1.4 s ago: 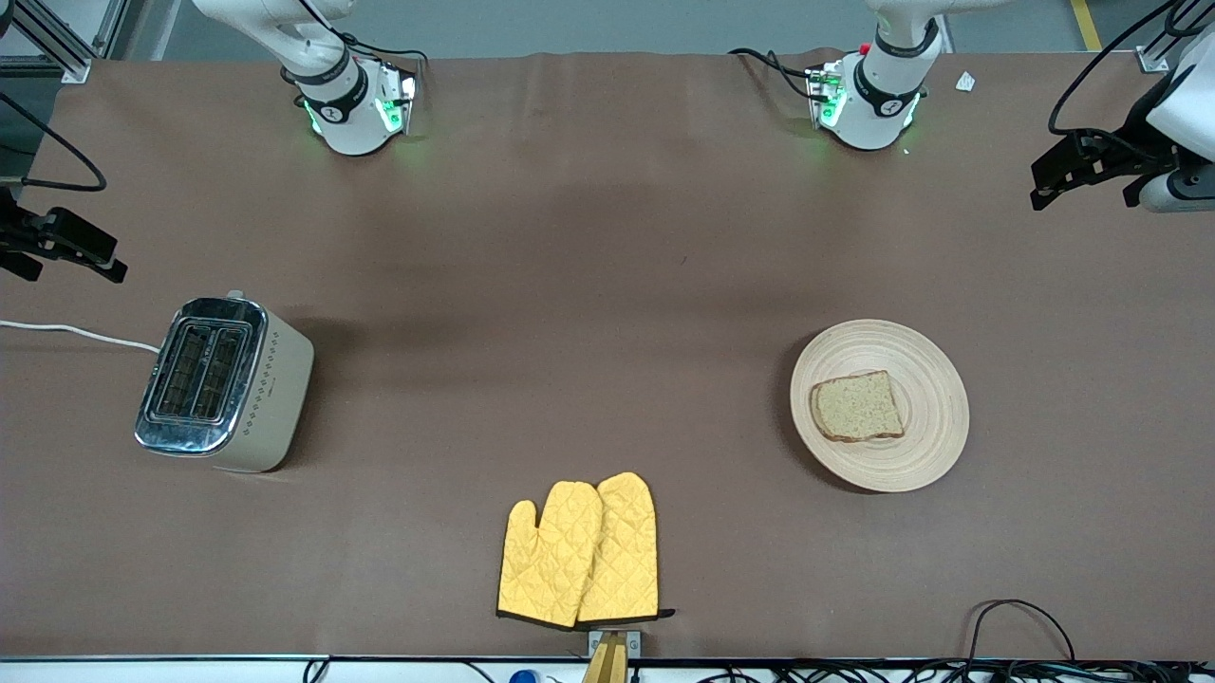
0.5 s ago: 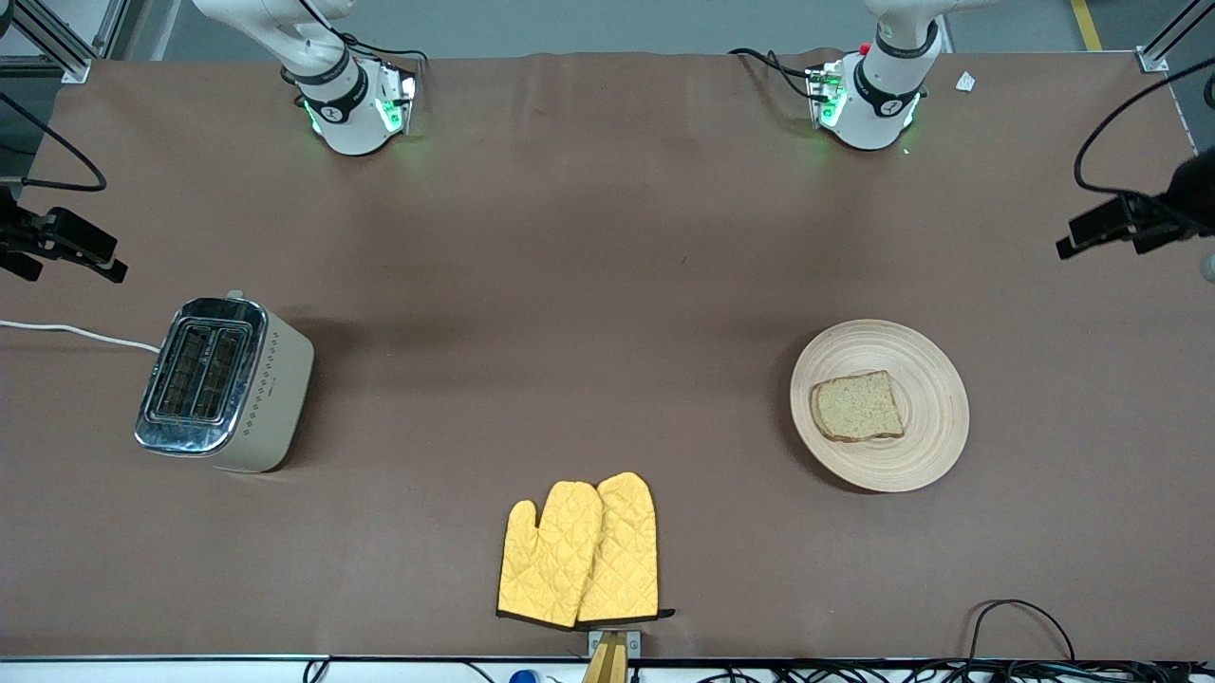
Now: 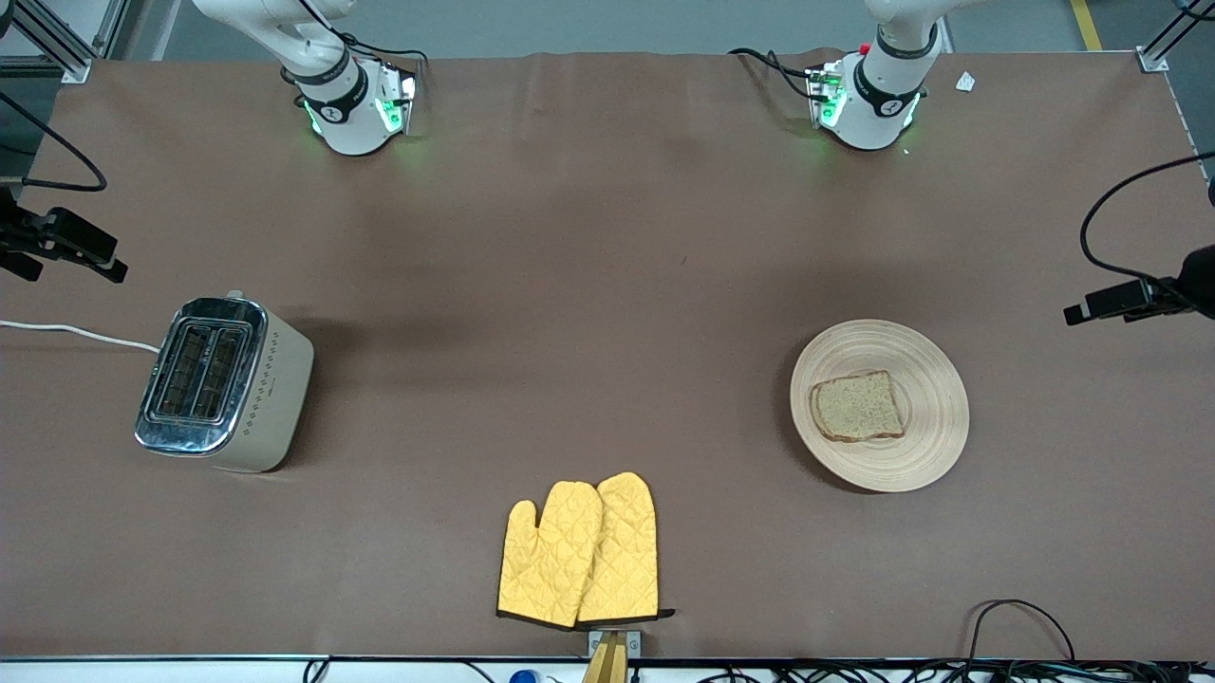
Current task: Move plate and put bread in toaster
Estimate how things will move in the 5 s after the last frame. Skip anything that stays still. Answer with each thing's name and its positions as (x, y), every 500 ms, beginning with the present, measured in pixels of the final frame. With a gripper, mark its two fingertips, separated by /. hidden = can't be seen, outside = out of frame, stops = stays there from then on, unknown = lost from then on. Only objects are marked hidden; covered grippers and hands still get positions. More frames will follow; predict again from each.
round wooden plate: (879, 404) (879, 404) (879, 404) (879, 404) (879, 404) (879, 404) (879, 404) (880, 407) (847, 409) (761, 407) (664, 402)
slice of bread: (856, 406) (856, 406) (856, 406) (856, 406) (856, 406) (856, 406) (856, 406) (856, 409) (821, 410) (736, 406) (641, 402)
robot's left gripper: (1069, 319)/(1120, 317) (1046, 375)/(1072, 383) (999, 392)/(1010, 400) (973, 403)/(979, 408) (965, 406)/(970, 410) (953, 408)/(956, 412) (951, 409)/(952, 411) (951, 409)/(952, 410) (929, 424)/(929, 425) (839, 419)/(840, 421) (741, 418)/(743, 419)

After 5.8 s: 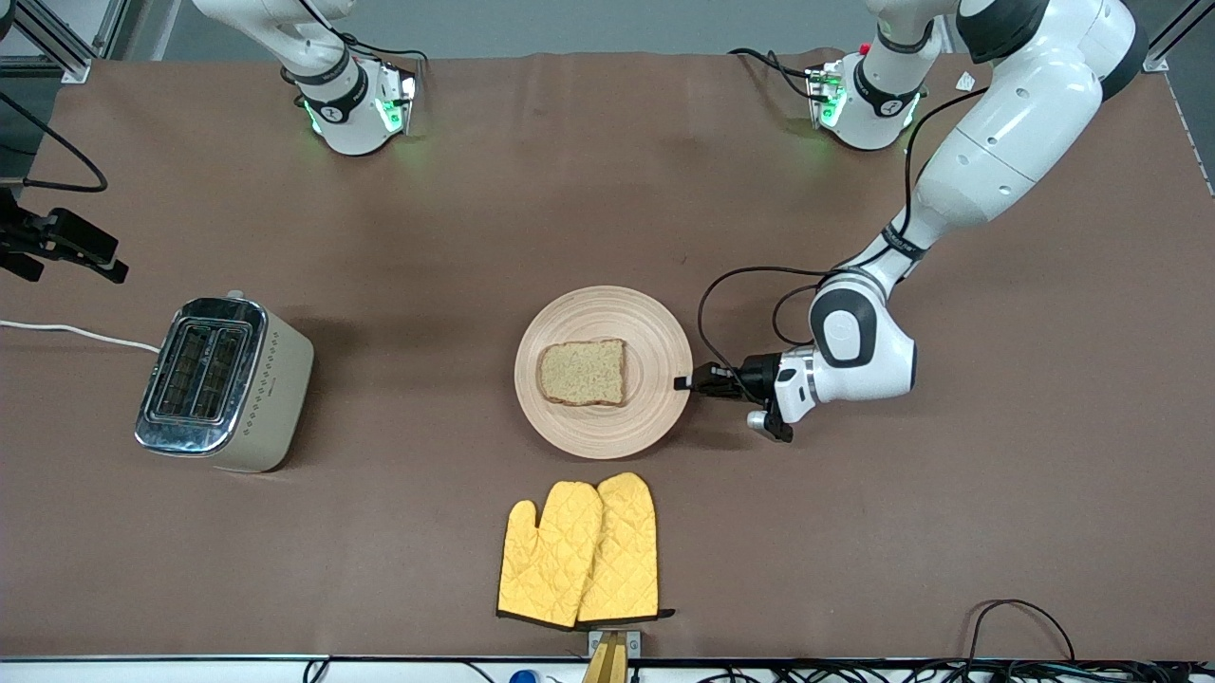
robot's left gripper: (674, 384)/(676, 385) (655, 377)/(657, 378) (656, 376)/(670, 383) (727, 432)/(747, 439) (846, 479)/(872, 479) (921, 466)/(965, 459) (972, 407)/(1033, 399) (1030, 331)/(1107, 316) (1022, 243)/(1100, 228) (1004, 232)/(1081, 221) (1005, 229)/(1083, 222)
robot's right gripper: (41, 275)/(120, 277) (41, 275)/(120, 277) (41, 275)/(120, 277) (7, 277)/(95, 268) (13, 288)/(100, 276) (121, 311)/(197, 294) (287, 329)/(354, 326) (394, 345)/(457, 344) (466, 373)/(522, 373) (491, 365)/(537, 369) (514, 368)/(543, 371)

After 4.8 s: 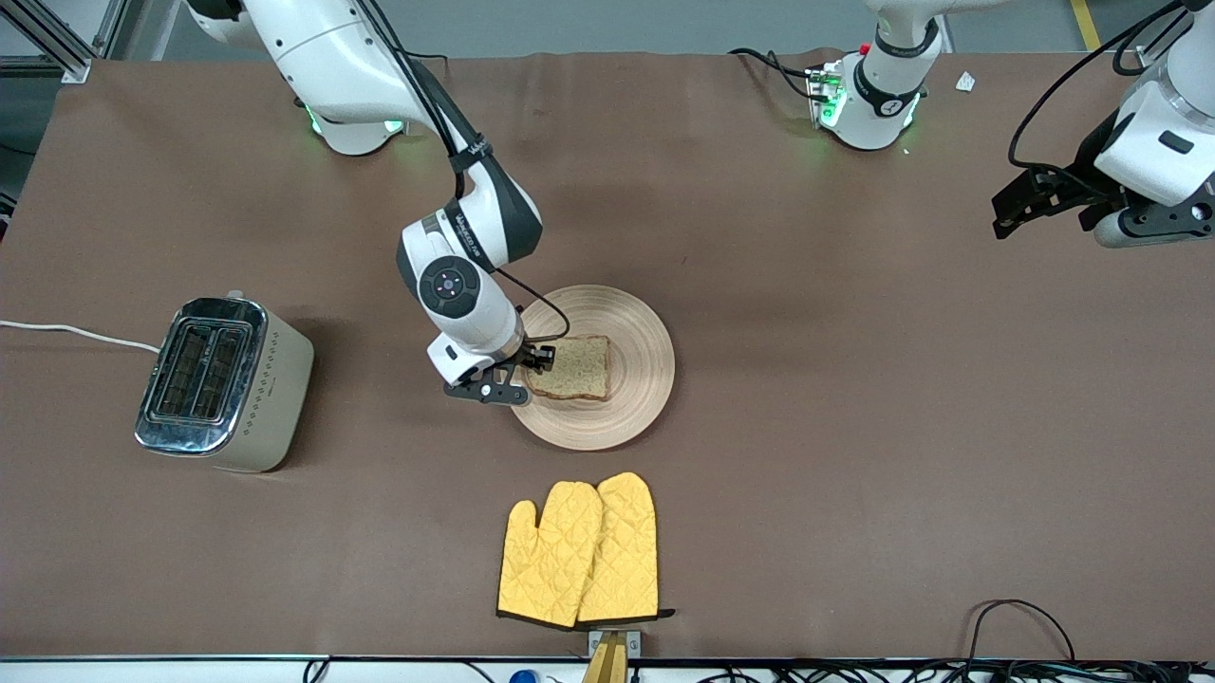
slice of bread: (568, 368) (568, 368) (568, 370) (553, 372) (448, 373) (316, 344) (225, 339) (145, 340) (166, 351) (186, 360) (207, 379)
robot's left gripper: (1001, 231)/(1079, 224) (1013, 224)/(1092, 219) (1026, 224)/(1108, 217) (1037, 227)/(1118, 219) (1046, 228)/(1127, 219) (1042, 226)/(1123, 218) (1028, 223)/(1109, 217) (1020, 226)/(1101, 221) (1009, 226)/(1090, 221) (1006, 226)/(1087, 222) (1003, 233)/(1083, 229)
robot's right gripper: (509, 367)/(539, 370) (517, 372)/(543, 375) (531, 374)/(535, 374) (517, 367)/(519, 368) (418, 360)/(421, 360) (284, 349)/(286, 349) (166, 341)/(169, 341) (119, 345)/(122, 345) (141, 356)/(143, 357) (154, 360)/(168, 364) (136, 352)/(207, 364)

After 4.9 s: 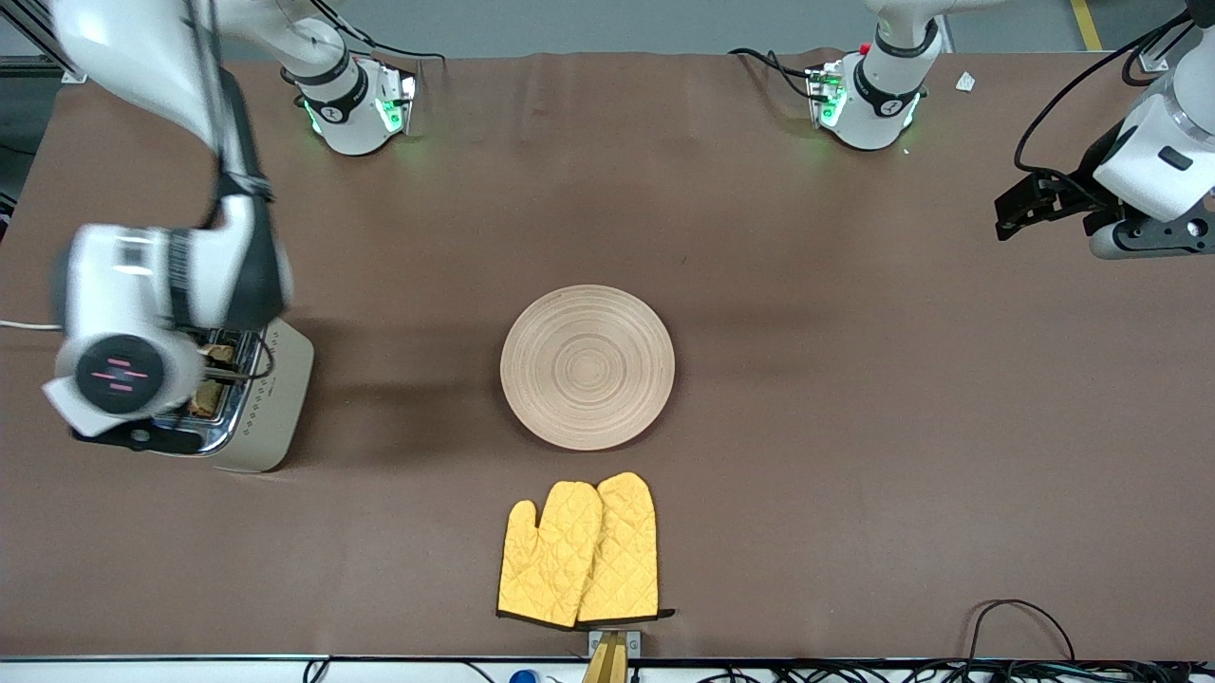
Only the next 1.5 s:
robot's right gripper: (146, 355)/(211, 367) (90, 322)/(165, 333) (47, 260)/(122, 268) (35, 236)/(111, 244)

